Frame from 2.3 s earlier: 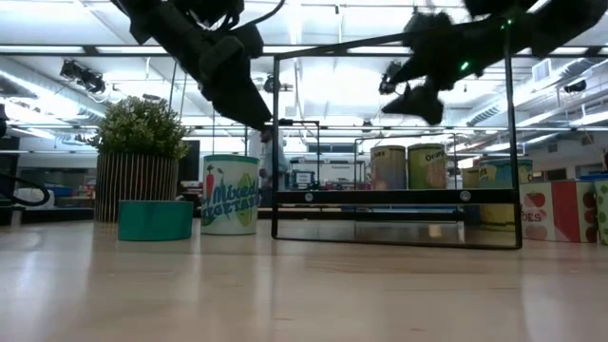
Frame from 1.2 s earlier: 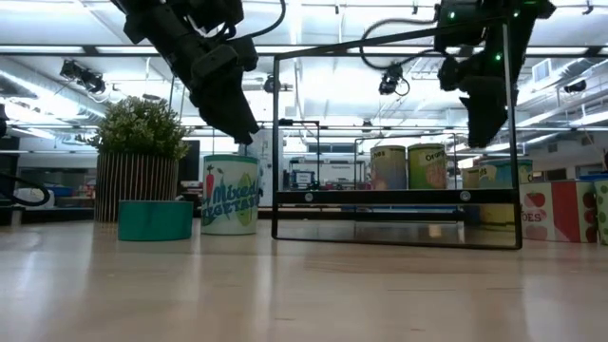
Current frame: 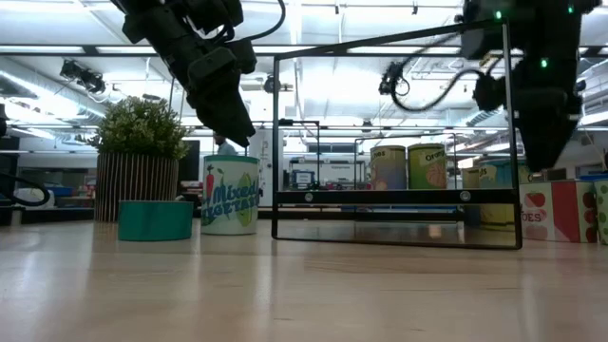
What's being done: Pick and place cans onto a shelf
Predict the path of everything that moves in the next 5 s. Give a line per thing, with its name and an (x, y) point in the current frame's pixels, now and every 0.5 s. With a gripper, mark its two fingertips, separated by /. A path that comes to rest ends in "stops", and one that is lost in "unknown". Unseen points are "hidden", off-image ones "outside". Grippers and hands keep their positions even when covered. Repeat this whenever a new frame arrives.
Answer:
teal and yellow can: (505, 195) (505, 195) (505, 190) (497, 165) (452, 141) (444, 153) (438, 162) stops
robot's left gripper: (247, 146)/(253, 134) (247, 146)/(253, 134) (247, 146)/(253, 134) (246, 146)/(253, 134) (247, 146)/(254, 134) (246, 146)/(254, 134) (246, 146)/(253, 134) (245, 147)/(252, 135) (244, 148)/(246, 138) (214, 145)/(204, 128) (198, 143)/(184, 122)
robot's right gripper: (535, 172)/(549, 168) (499, 186)/(519, 180) (491, 183)/(507, 179) (489, 152)/(502, 152) (436, 134)/(451, 136) (425, 154)/(440, 153) (417, 127)/(427, 127) (436, 139)/(423, 116) (428, 146)/(422, 121) (411, 110)/(408, 91) (468, 111)/(463, 99)

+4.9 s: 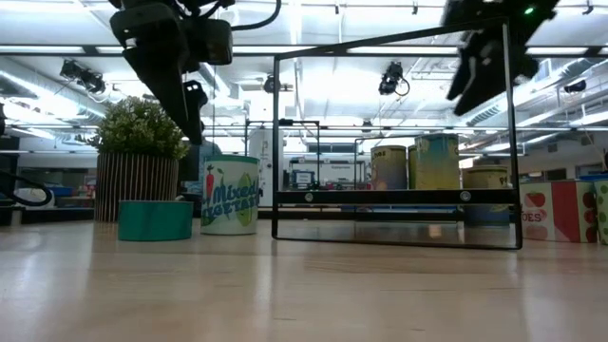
yellow and blue can: (486, 196) (486, 196) (486, 196) (486, 196) (487, 196) (489, 196) (473, 156) (457, 116) (436, 91) (393, 123) (376, 142)
robot's left gripper: (198, 143)/(184, 122) (202, 143)/(191, 128) (202, 143)/(192, 129) (203, 143)/(192, 129) (202, 143)/(192, 129) (204, 142)/(194, 128) (209, 141)/(201, 126) (209, 141)/(201, 125) (210, 140)/(202, 125) stops
robot's right gripper: (456, 114)/(450, 98) (498, 123)/(491, 118) (490, 149)/(484, 146) (489, 167)/(476, 160) (487, 175)/(476, 170) (497, 190)/(486, 185) (506, 172)/(500, 171) (483, 123)/(486, 121) (436, 70)/(437, 76) (391, 101)/(387, 107) (390, 150)/(380, 151)

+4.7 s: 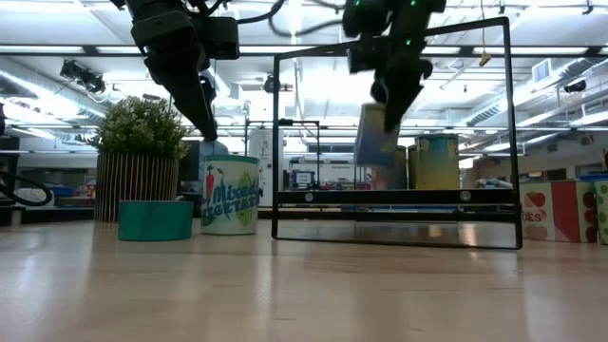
teal and yellow can: (437, 164) (437, 164) (437, 164) (437, 164) (437, 164) (437, 164) (437, 164) (437, 164) (437, 164) (428, 164) (425, 165)
yellow and blue can: (376, 136) (376, 146) (376, 157) (375, 165) (375, 165) (378, 166) stops
robot's right gripper: (389, 129)/(381, 132) (392, 151)/(379, 153) (397, 158)/(379, 156) (388, 130)/(375, 127) (354, 136)/(338, 127) (366, 143)/(353, 132) (370, 142)/(360, 131) (394, 91)/(385, 85) (454, 128)/(445, 109) (453, 146)/(446, 124) (454, 125)/(445, 117)

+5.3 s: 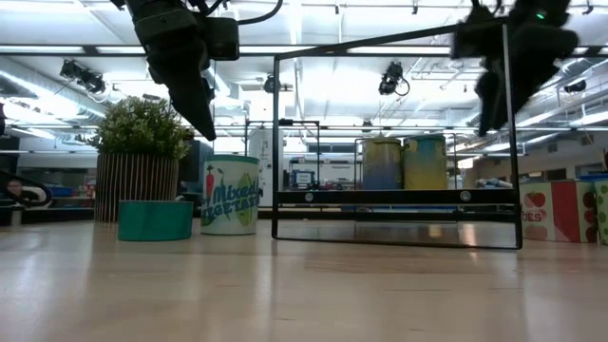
red and white tomato can: (558, 211) (558, 211) (560, 211) (559, 203) (518, 172) (462, 150) (447, 161) (432, 172) (427, 175) stops
robot's right gripper: (494, 129)/(481, 136) (508, 165)/(513, 170) (529, 196)/(534, 193) (569, 222)/(565, 215) (516, 153)/(512, 151) (454, 168)/(451, 166) (437, 169)/(435, 166) (439, 160)/(428, 146) (432, 157)/(422, 137) (480, 108)/(459, 107) outside/(549, 157)

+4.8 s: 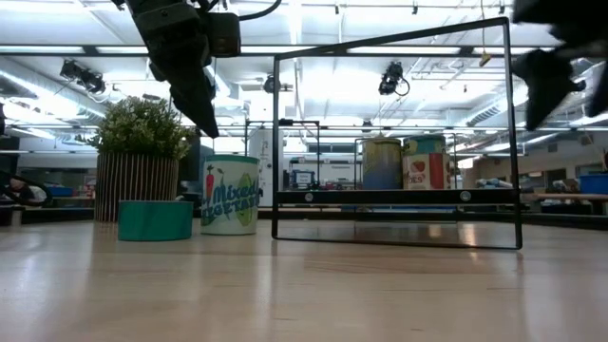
green and pink peas can: hidden hidden hidden (503, 87) (477, 105) (435, 135) (392, 164) (373, 176) stops
robot's left gripper: (216, 137)/(212, 117) (216, 136)/(212, 117) (216, 137)/(212, 117) (216, 136)/(213, 116) (218, 135)/(215, 115) (207, 140)/(202, 123) (203, 142)/(198, 124) (203, 142)/(198, 124) (206, 141)/(199, 124) (216, 132)/(205, 116) (214, 104)/(203, 77)
robot's right gripper: (584, 118)/(527, 129) outside/(583, 190) outside (602, 154)/(559, 146) (436, 79)/(415, 79) (381, 134)/(358, 130) (387, 177)/(358, 171) (392, 174)/(363, 158) (391, 134)/(369, 123) (423, 109)/(407, 109) (427, 77)/(415, 88)

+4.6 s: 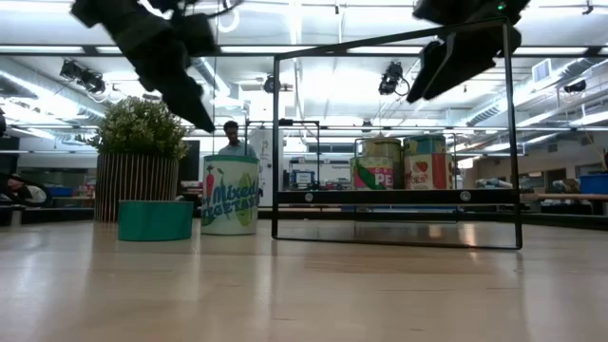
robot's left gripper: (213, 130)/(204, 113) (215, 98)/(203, 70) (203, 107)/(192, 78) (192, 104)/(180, 75) (178, 101)/(169, 80) (172, 108)/(166, 93) (181, 142)/(171, 126) (188, 161)/(174, 144) (196, 163)/(178, 144) (211, 181)/(198, 168) (243, 186)/(233, 179)
robot's right gripper: (425, 100)/(410, 102) (427, 74)/(414, 88) (432, 82)/(420, 98) (457, 84)/(439, 103) (475, 66)/(456, 86) (469, 75)/(459, 90) (454, 76)/(445, 92) (440, 57)/(432, 76) (437, 59)/(429, 75) (434, 67)/(425, 83) (436, 61)/(426, 78)

